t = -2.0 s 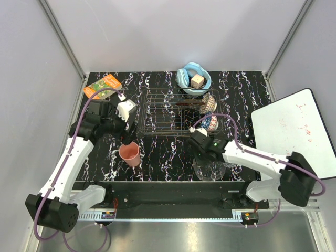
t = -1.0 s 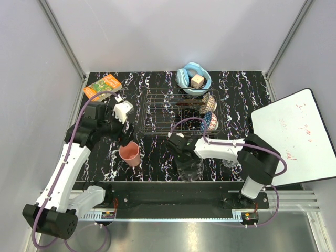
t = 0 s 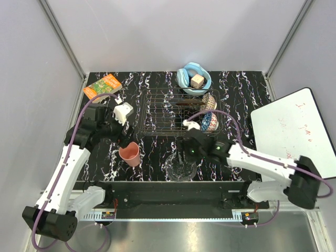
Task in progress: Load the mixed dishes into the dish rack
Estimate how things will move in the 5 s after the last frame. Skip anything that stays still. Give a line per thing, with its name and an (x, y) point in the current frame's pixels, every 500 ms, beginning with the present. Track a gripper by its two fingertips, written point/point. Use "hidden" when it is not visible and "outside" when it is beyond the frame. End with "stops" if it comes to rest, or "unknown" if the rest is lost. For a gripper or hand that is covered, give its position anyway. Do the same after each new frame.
clear glass plate: (181, 166) (181, 166) (181, 166) (179, 164) (177, 150) (180, 108) (188, 111) (189, 113) (188, 117) stops
robot's right gripper: (176, 159)/(189, 156) (196, 168)/(208, 172) (192, 167)/(201, 171) (193, 169)/(193, 169) (192, 153)/(192, 153) (199, 105)/(199, 105) (198, 106)/(198, 106) (197, 108)/(197, 108) (196, 113)/(196, 113) (198, 117)/(201, 111) (203, 106)/(212, 101)

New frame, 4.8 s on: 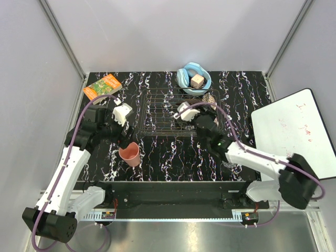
clear glass plate: (188, 118) (188, 118) (188, 118) (188, 118) (188, 118) (188, 118) (188, 118) (188, 117) (187, 118) (186, 125) (186, 140)
pink cup: (130, 154) (130, 154) (130, 154) (128, 154) (127, 133) (127, 134) (125, 134) (125, 134) (124, 133) (123, 132) (127, 129)
wire dish rack: (181, 112) (181, 112) (181, 112) (181, 112) (181, 112) (181, 112) (181, 112) (180, 111) (178, 112) (176, 121) (175, 133)
brown patterned bowl: (208, 103) (208, 103) (208, 103) (208, 103) (208, 103) (208, 103) (208, 103) (208, 104) (207, 105) (205, 114) (205, 123)
blue patterned bowl: hidden hidden hidden hidden (207, 121) (207, 121) (207, 121) (207, 121) (205, 122) (203, 128) hidden
red and white patterned bowl: (213, 122) hidden (213, 122) (213, 122) (213, 122) (213, 122) (213, 122) (212, 122) (210, 123) (208, 129) hidden
dark brown plate: (190, 104) (190, 104) (190, 104) (190, 104) (190, 104) (190, 104) (190, 104) (190, 104) (189, 104) (187, 113) (187, 123)
robot's left gripper: (119, 129)/(133, 140) (117, 133)/(131, 144) (120, 143)/(127, 150) (125, 148)/(125, 148) (121, 124)/(122, 124) (122, 128)/(122, 128) (120, 127)/(120, 127) (120, 127)/(120, 127) (119, 126)/(119, 126) (118, 126)/(118, 126) (120, 124)/(120, 124)
robot's right gripper: (201, 110)/(208, 104) (200, 111)/(206, 110) (192, 120)/(197, 118) (192, 123)/(196, 121) (179, 132)/(182, 130) (171, 130)/(180, 126) (170, 132)/(179, 127) (170, 131)/(176, 127) (167, 131)/(171, 128) (163, 142)/(166, 140) (165, 160)/(167, 158)

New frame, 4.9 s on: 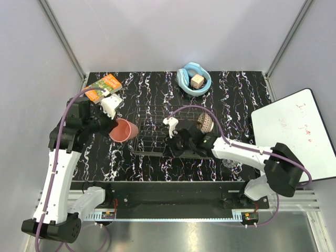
clear glass plate: (186, 138) (186, 147) stops
pink cup: (123, 130) (139, 126) (141, 121) (140, 115) (139, 108) (140, 112) (147, 117) (153, 117) (155, 119) (156, 125) (155, 128)
wire dish rack: (175, 131) (175, 138) stops
brown patterned bowl: (205, 123) hidden hidden hidden (206, 133) stops
dark brown plate: (187, 123) hidden hidden hidden (187, 131) stops
robot's left gripper: (118, 123)/(118, 124) (133, 120)/(133, 121) (134, 107)/(134, 107) (134, 101)/(134, 101) (135, 108)/(135, 108) (136, 113)/(136, 113) (128, 108)/(124, 102) (96, 101)/(91, 94) (47, 108)/(59, 107) outside/(8, 114) outside/(27, 96)
robot's right gripper: (165, 155)/(167, 154) (156, 155)/(170, 146) (161, 129)/(168, 126) (161, 122)/(160, 121) (154, 115)/(153, 115) (149, 112)/(147, 113) (152, 117)/(153, 118) (152, 113)/(162, 114) (152, 113)/(165, 112) (153, 122)/(166, 120) (150, 125)/(162, 122)

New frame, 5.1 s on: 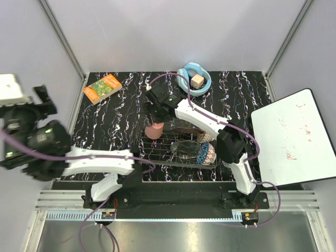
robot's left gripper: (3, 89)/(37, 85) outside/(6, 68) outside (46, 11)/(89, 19) (94, 63)/(112, 88) (98, 71)/(98, 70) (122, 85)/(133, 86) (120, 114)/(131, 115) (124, 125)/(134, 127) (128, 128)/(137, 130) (132, 133)/(139, 136)
robot's right gripper: (149, 125)/(162, 121) (147, 124)/(159, 121) (145, 129)/(161, 123) (150, 123)/(167, 117) (158, 121)/(176, 115) (165, 126)/(183, 120) (166, 124)/(184, 119) (200, 120)/(219, 123) (211, 124)/(229, 129) (204, 120)/(221, 126) (202, 119)/(218, 125)

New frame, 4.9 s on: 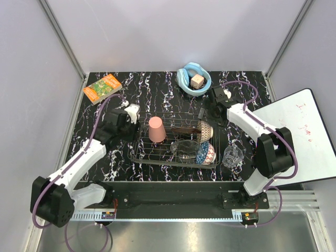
clear glass plate: (186, 149) (186, 148) (185, 145) (181, 142) stops
pink cup: (157, 130) (157, 129) (155, 126) (151, 124) stops
clear glass tumbler: (233, 156) (233, 156) (233, 156) (233, 156) (233, 156) (233, 156) (233, 156) (233, 153) (212, 134) (196, 119) (181, 116)
wire dish rack: (175, 139) (176, 138) (174, 135) (170, 133) stops
brown patterned bowl: (205, 132) (206, 130) (204, 128) (200, 125) stops
blue patterned bowl: (203, 153) (203, 151) (202, 148) (198, 145) stops
red and white patterned bowl: (209, 154) (210, 152) (208, 149) (204, 146) stops
dark brown plate: (187, 131) (187, 129) (185, 126) (181, 124) stops
robot's left gripper: (131, 133)/(139, 136) (132, 134)/(138, 136) (133, 133)/(137, 135) (125, 130)/(130, 131) (114, 118)/(132, 121) (110, 117)/(128, 121) (109, 117)/(126, 121) (111, 115)/(128, 119) (131, 118)/(142, 123) (145, 124)/(149, 129) (151, 119)/(155, 122)
robot's right gripper: (202, 119)/(218, 125) (212, 119)/(229, 124) (213, 117)/(230, 123) (208, 113)/(224, 119) (221, 107)/(238, 115) (221, 143)/(234, 151) (221, 151)/(228, 156) (227, 151)/(227, 151) (215, 127)/(215, 127) (200, 116)/(200, 116) (178, 113)/(178, 113)

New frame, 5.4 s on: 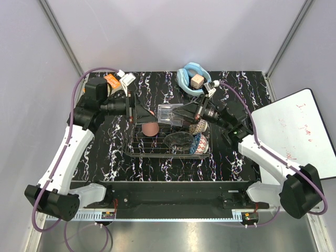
clear glass tumbler: (171, 114) (162, 113) (152, 115) (138, 119) (137, 133) (137, 144) (139, 142) stops
robot's left gripper: (152, 115)/(158, 119) (153, 114)/(159, 117) (151, 113)/(155, 115) (130, 120)/(140, 124) (129, 136)/(140, 142) (133, 140)/(144, 147) (133, 139)/(145, 147) (131, 135)/(145, 145) (130, 129)/(145, 139) (139, 126)/(153, 136) (141, 132)/(154, 142)
robot's right gripper: (172, 111)/(172, 111) (161, 110)/(161, 110) (160, 109)/(160, 111) (181, 106)/(183, 113) (194, 110)/(202, 115) (197, 112)/(207, 118) (197, 114)/(207, 120) (197, 115)/(207, 121) (197, 117)/(208, 123) (198, 119)/(209, 125) (199, 120)/(210, 126)

